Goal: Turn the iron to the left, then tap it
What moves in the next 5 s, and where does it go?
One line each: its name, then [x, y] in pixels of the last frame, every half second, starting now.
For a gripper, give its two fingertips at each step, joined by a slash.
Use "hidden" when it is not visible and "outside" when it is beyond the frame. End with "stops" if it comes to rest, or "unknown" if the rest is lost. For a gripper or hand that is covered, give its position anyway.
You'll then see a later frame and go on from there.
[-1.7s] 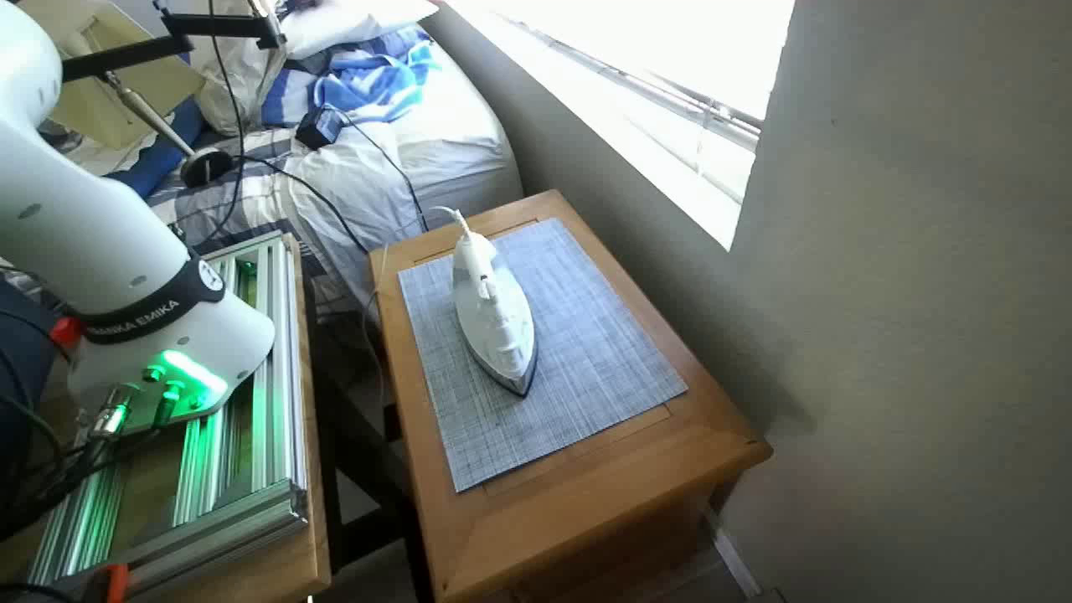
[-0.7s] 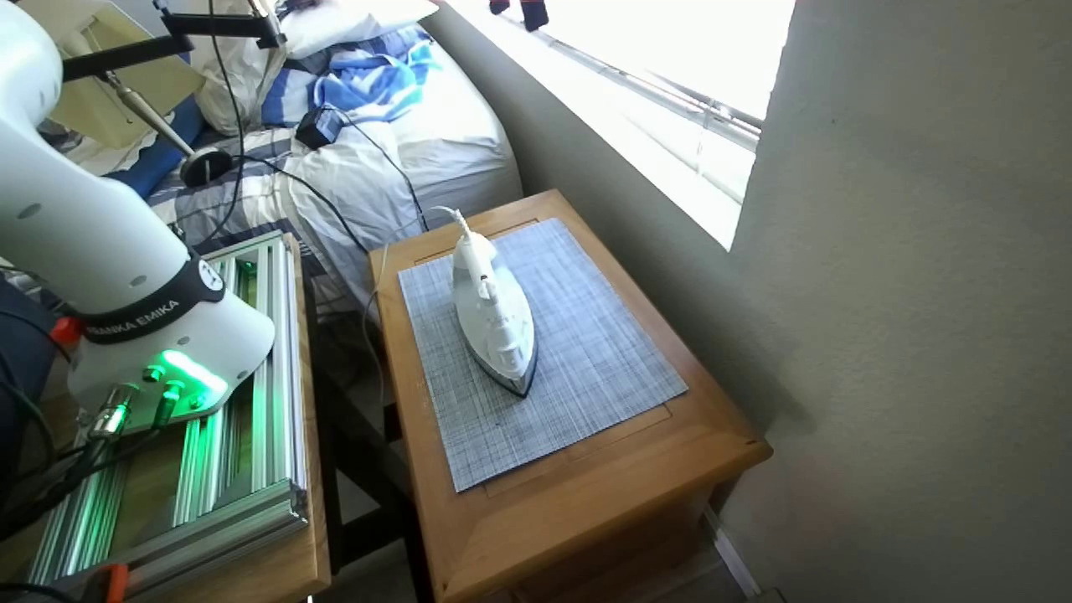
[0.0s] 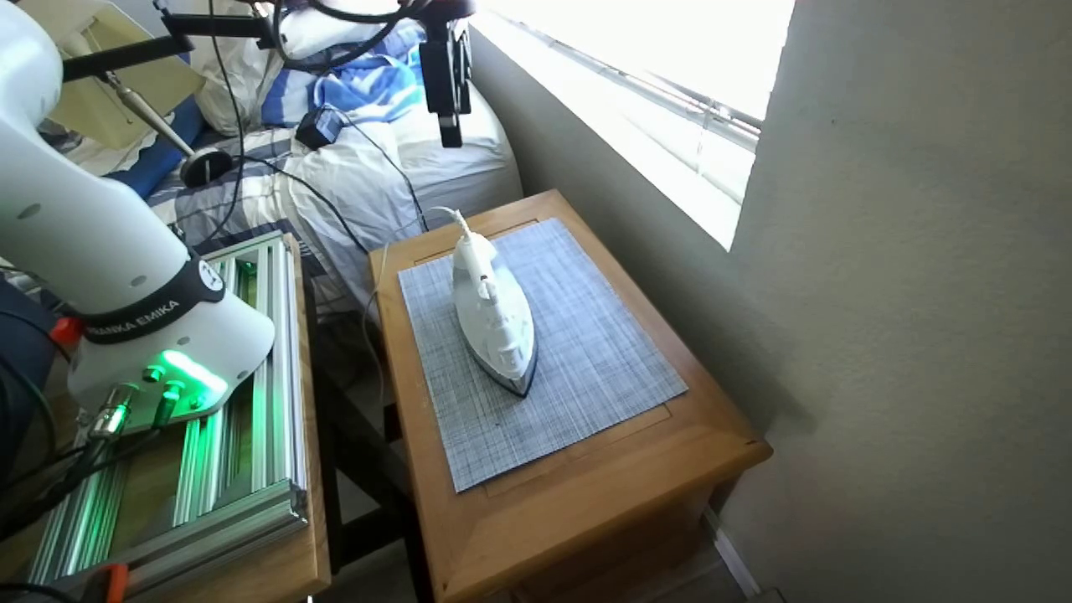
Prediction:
gripper: [455, 144]/[465, 115] [429, 181]/[446, 150] [430, 194]/[457, 160] [443, 225]/[478, 188] [435, 255]/[472, 221] [434, 265]/[474, 234] [441, 278]/[481, 246] [448, 286]/[488, 253] [452, 293]/[491, 261] [467, 291]/[487, 274] [470, 292]/[479, 285]

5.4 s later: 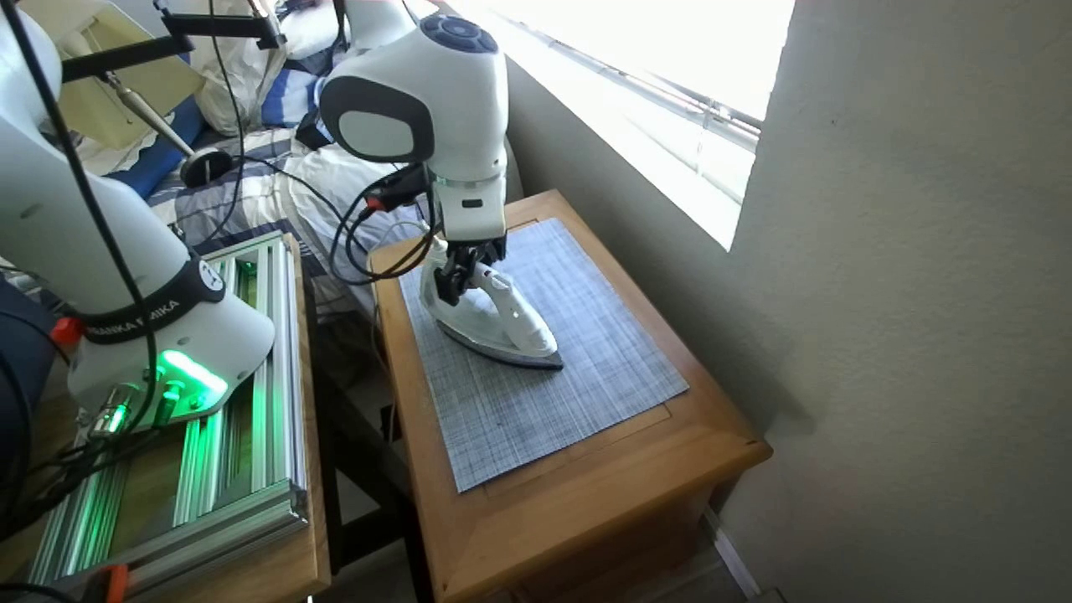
white clothes iron: [484, 308] [488, 293] [492, 278] [491, 280] [489, 283] [484, 278] [482, 280] [479, 283] stops
gripper: [474, 293]/[474, 293] [478, 278]/[478, 278] [483, 267]/[483, 267] [481, 271]/[481, 271] [487, 277]/[487, 277] [487, 270]/[487, 270] [488, 261]/[488, 261] [483, 270]/[483, 270] [481, 274]/[481, 274] stops

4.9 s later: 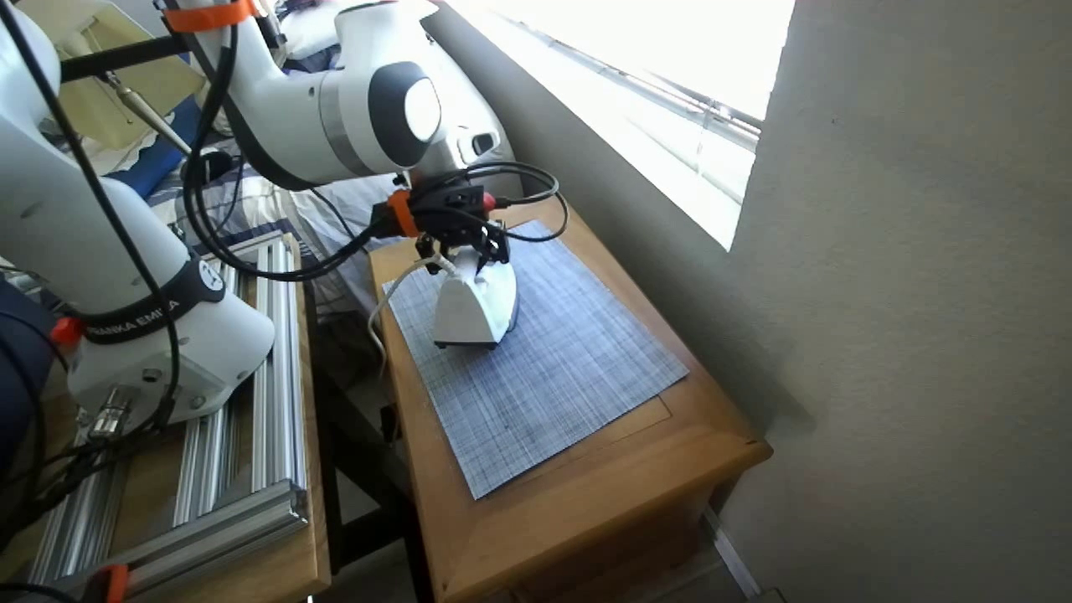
gripper: [478, 280]/[478, 280] [482, 278]/[482, 278] [492, 279]/[470, 280] [512, 264]/[462, 269] [517, 247]/[466, 250] [495, 223]/[458, 210] [473, 198]/[460, 189] [467, 196]/[467, 195] [474, 210]/[474, 210] [482, 221]/[482, 220] [491, 227]/[490, 227]

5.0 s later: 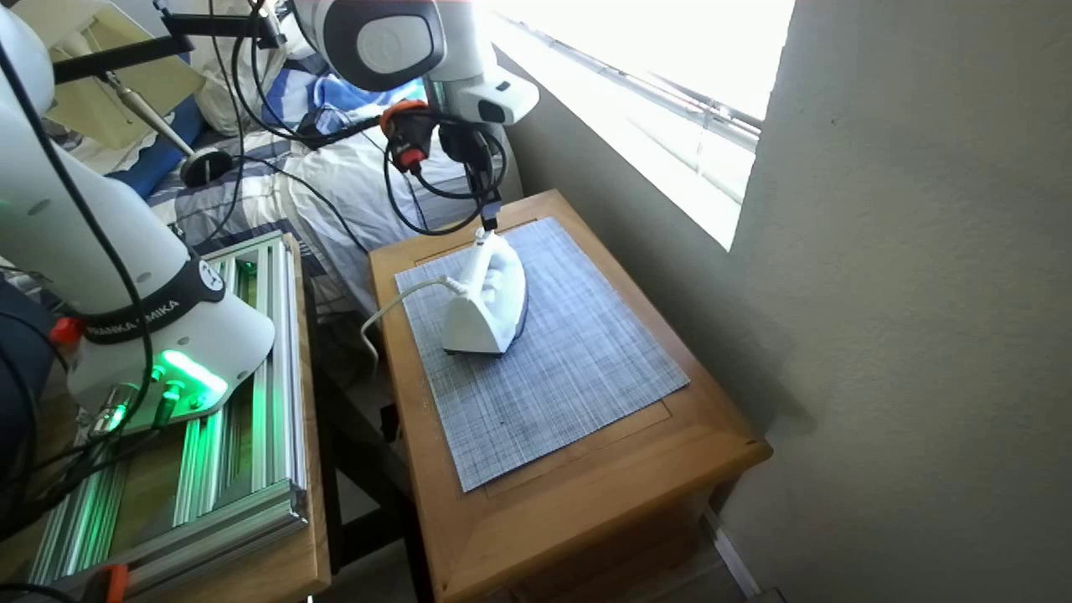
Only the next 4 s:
gripper: [491, 227]/[490, 227] [492, 229]/[492, 229] [493, 233]/[493, 233] [493, 233]/[493, 233] [493, 233]/[493, 233] [493, 232]/[493, 232] [496, 223]/[496, 223] [498, 207]/[494, 198] [494, 194]/[482, 172]

